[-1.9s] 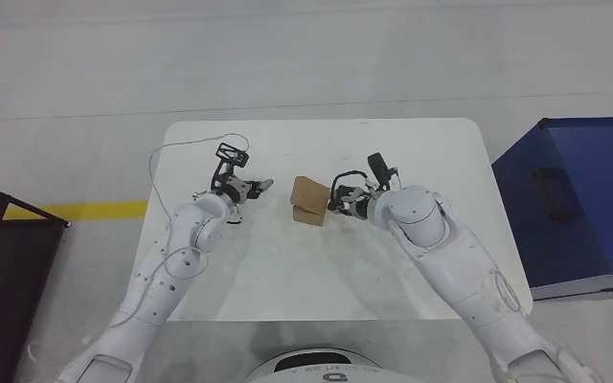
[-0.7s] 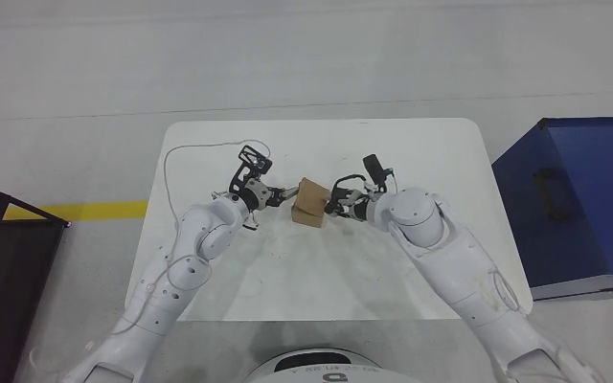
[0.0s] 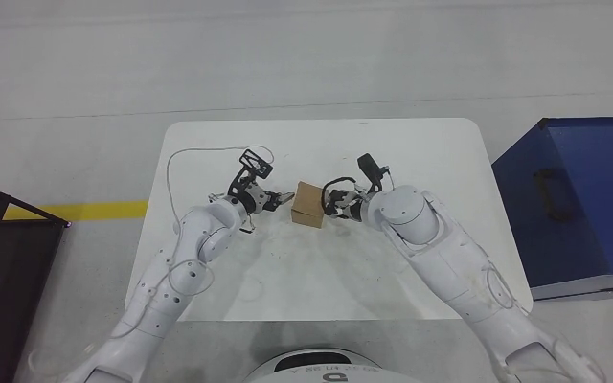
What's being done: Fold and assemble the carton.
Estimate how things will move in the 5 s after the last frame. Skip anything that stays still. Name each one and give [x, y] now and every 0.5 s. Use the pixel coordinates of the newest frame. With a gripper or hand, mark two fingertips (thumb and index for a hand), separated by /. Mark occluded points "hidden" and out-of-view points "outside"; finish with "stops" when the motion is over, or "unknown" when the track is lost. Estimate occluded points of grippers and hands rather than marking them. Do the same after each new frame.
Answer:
robot's left gripper: [255, 166]/[295, 197] [259, 165]/[299, 197] [262, 166]/[301, 200] [256, 164]/[296, 195] [261, 164]/[301, 196] [265, 165]/[304, 198] [275, 163]/[312, 200] [286, 177]/[300, 191] [291, 186]/[298, 193] [274, 178]/[297, 198] [277, 188]/[294, 201]

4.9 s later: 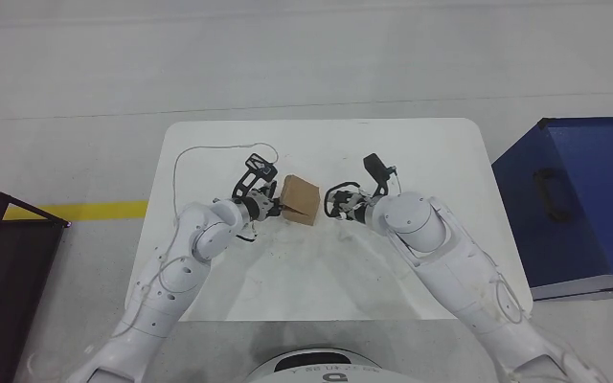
robot's left gripper: [275, 186]/[294, 200] [281, 192]/[294, 202] [291, 198]/[291, 198] [282, 189]/[298, 200] [239, 180]/[278, 194] [247, 175]/[288, 192] [248, 175]/[289, 195] [234, 168]/[277, 184] [246, 174]/[288, 194] [246, 178]/[288, 199] [242, 179]/[284, 199]
robot's right gripper: [322, 194]/[335, 206] [323, 194]/[336, 206] [323, 192]/[335, 205] [324, 189]/[336, 202] [319, 186]/[331, 200] [313, 184]/[326, 197] [306, 190]/[320, 201] [307, 190]/[321, 201] [307, 193]/[320, 203] stops

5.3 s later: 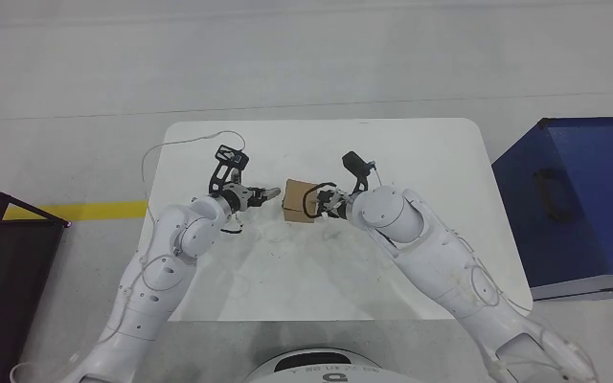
small brown cardboard carton: [301, 201] [301, 201] [301, 201] [301, 201] [302, 201] [301, 201] [301, 200] [302, 198] [306, 198] [311, 203] [317, 210]
robot's left gripper: [239, 173]/[281, 192] [249, 172]/[291, 194] [251, 169]/[292, 187] [235, 176]/[266, 176] [233, 177]/[261, 175] [239, 170]/[266, 166] [270, 151]/[300, 148] [272, 152]/[301, 149] [274, 160]/[300, 156] [290, 185]/[307, 181] [303, 190]/[322, 192]
robot's right gripper: [310, 196]/[320, 204] [310, 195]/[321, 203] [323, 180]/[328, 184] [303, 186]/[303, 186] [299, 194]/[300, 194] [292, 194]/[293, 194] [295, 229]/[295, 229] [300, 219]/[300, 220] [308, 206]/[308, 206] [342, 198]/[342, 199] [343, 201]/[343, 201]

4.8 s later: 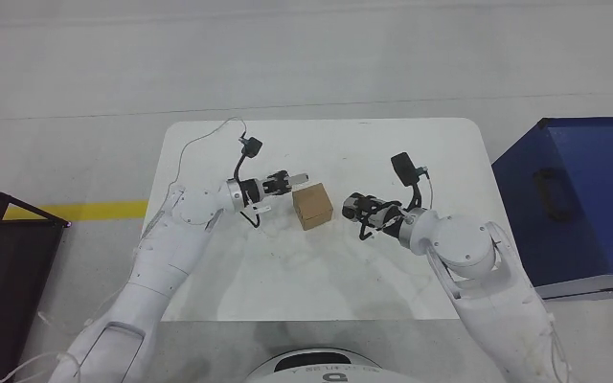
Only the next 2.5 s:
small brown cardboard carton: [312, 207] [325, 214] stops
robot's left gripper: [290, 180]/[308, 177] [284, 177]/[295, 175] [244, 163]/[246, 167] stops
robot's right gripper: [343, 200]/[343, 201] [351, 199]/[351, 199] [327, 199]/[327, 200] [322, 199]/[322, 199] [321, 204]/[321, 204] [325, 203]/[326, 203]

